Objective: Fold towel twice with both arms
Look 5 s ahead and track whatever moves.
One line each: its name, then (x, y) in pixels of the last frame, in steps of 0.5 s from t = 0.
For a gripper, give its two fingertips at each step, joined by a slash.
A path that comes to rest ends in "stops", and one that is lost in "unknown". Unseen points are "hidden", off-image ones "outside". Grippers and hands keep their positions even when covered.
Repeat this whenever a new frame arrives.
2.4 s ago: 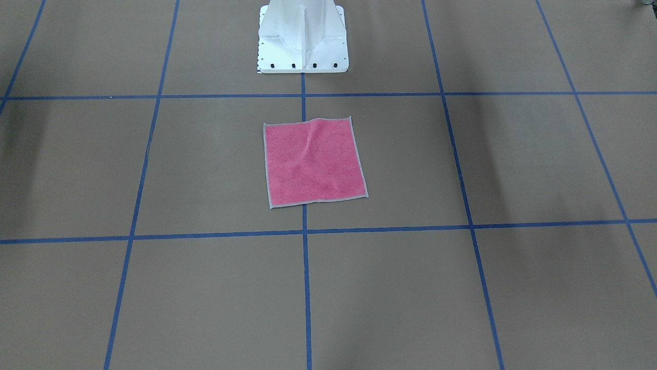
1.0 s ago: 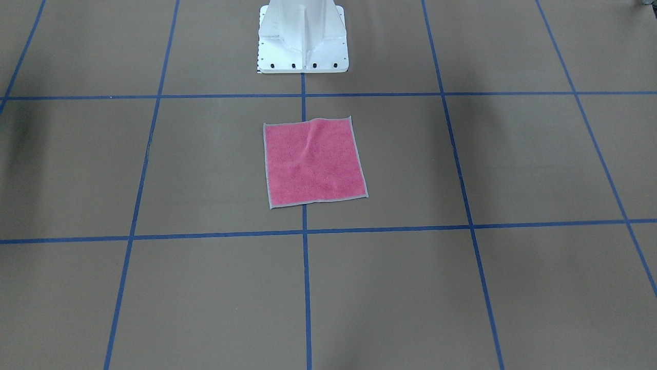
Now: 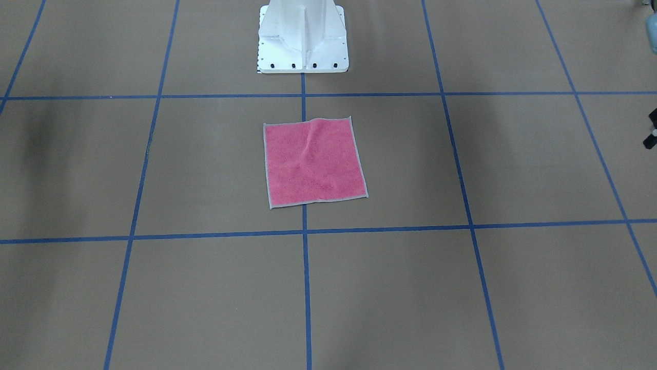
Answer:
robot's left gripper: outside/(651, 148) (585, 166)/(548, 152) (471, 142)/(441, 135) (411, 129)/(383, 125) (376, 115)/(351, 115) (355, 111)/(334, 113) (354, 116)/(336, 119) (354, 119)/(336, 122) (352, 122)/(338, 124) (347, 123)/(339, 124) (346, 124)/(341, 125)
robot's right gripper: outside (37, 178)/outside (96, 155)/(61, 157) (162, 135)/(134, 133) (206, 126)/(184, 122) (220, 123)/(199, 119) (222, 122)/(200, 118) stops

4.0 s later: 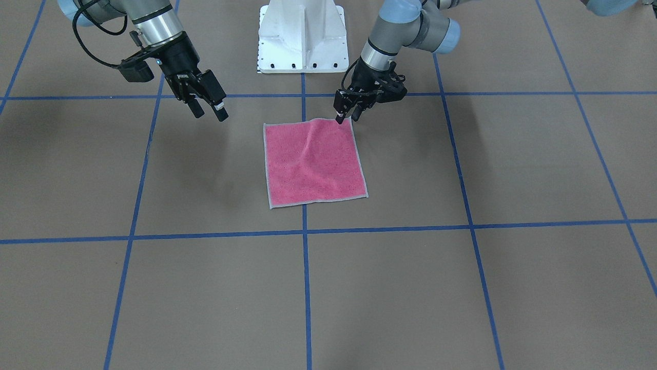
robot's right gripper: (224, 121)/(202, 118) (225, 121)/(203, 118) (225, 121)/(203, 118) (243, 128)/(220, 125) (270, 136)/(249, 131) (275, 128)/(256, 123) (274, 123)/(255, 118) (273, 125)/(258, 121) (271, 128)/(258, 124) (271, 128)/(261, 126) (271, 128)/(264, 126)

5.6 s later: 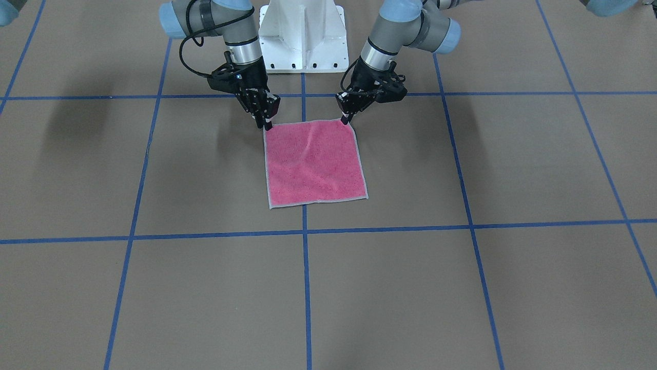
pink and gray towel: (314, 162) (314, 164) (313, 162) (309, 153) (307, 152) (307, 159) (307, 167) (307, 173) (307, 176) stops
robot's left gripper: (344, 125)/(344, 125) (343, 125)/(343, 125) (342, 122)/(342, 122) (340, 116)/(340, 116) (343, 120)/(343, 120) (346, 128)/(346, 128) (343, 144)/(343, 144) (350, 155)/(350, 155) (349, 164)/(349, 164) (352, 174)/(352, 174) (356, 178)/(355, 178)
robot's right gripper: (269, 130)/(262, 128) (267, 130)/(266, 130) (266, 130)/(266, 130) (266, 110)/(266, 110) (264, 113)/(264, 113) (259, 131)/(258, 131) (256, 144)/(256, 144) (256, 158)/(256, 158) (259, 161)/(259, 161) (261, 168)/(260, 168) (258, 176)/(258, 176)

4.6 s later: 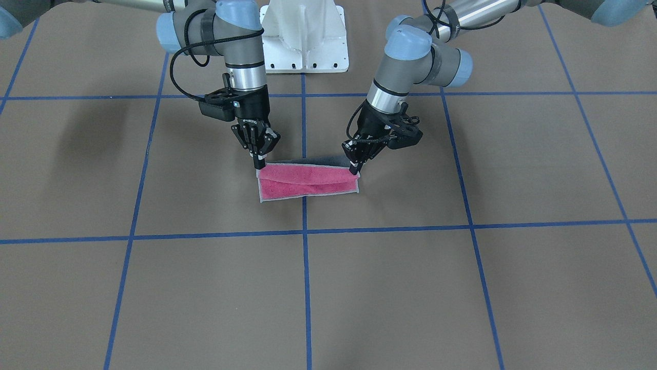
robot's left gripper: (353, 175)/(353, 175) (356, 178)/(356, 178) (364, 178)/(347, 181) (369, 171)/(340, 175) (364, 168)/(334, 169) (373, 167)/(345, 166) (368, 164)/(344, 167) (359, 164)/(344, 167) stops
robot's right gripper: (260, 169)/(260, 169) (258, 177)/(258, 177) (265, 183)/(256, 180) (266, 189)/(237, 180) (242, 200)/(208, 191) (188, 215)/(148, 208) (136, 217)/(92, 216) (121, 217)/(76, 217) stops

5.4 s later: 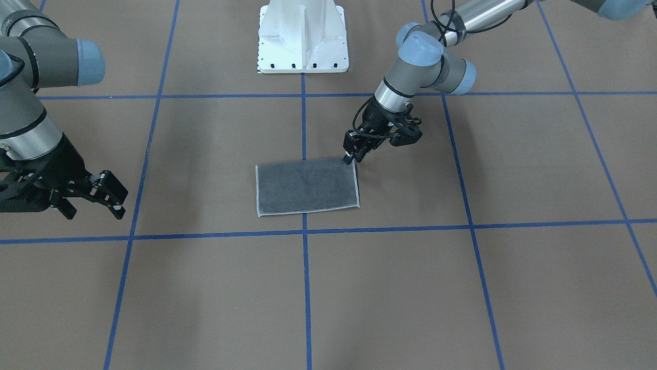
pink and gray towel: (307, 187) (311, 186) (314, 184) (318, 183) (327, 181) (335, 180) (330, 179) (322, 179) (319, 179) stops
robot's left gripper: (356, 162)/(346, 164) (354, 163)/(347, 165) (351, 163)/(350, 163) (365, 161)/(364, 161) (387, 159)/(386, 159) (365, 160)/(365, 160) (333, 160)/(333, 160) (312, 158)/(311, 158) (305, 158)/(305, 158) (303, 155)/(303, 155) (309, 154)/(294, 152)

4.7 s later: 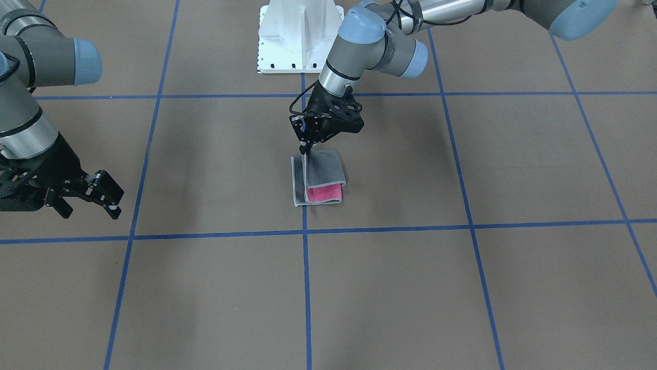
robot's left gripper: (303, 154)/(302, 154) (313, 151)/(288, 149) (336, 156)/(301, 152) (432, 164)/(393, 158) (583, 170)/(538, 160) outside/(643, 149) outside outside outside stops
robot's right gripper: (117, 216)/(72, 215) (117, 216)/(72, 215) (98, 221)/(51, 221) (4, 219)/outside outside outside outside outside outside outside outside

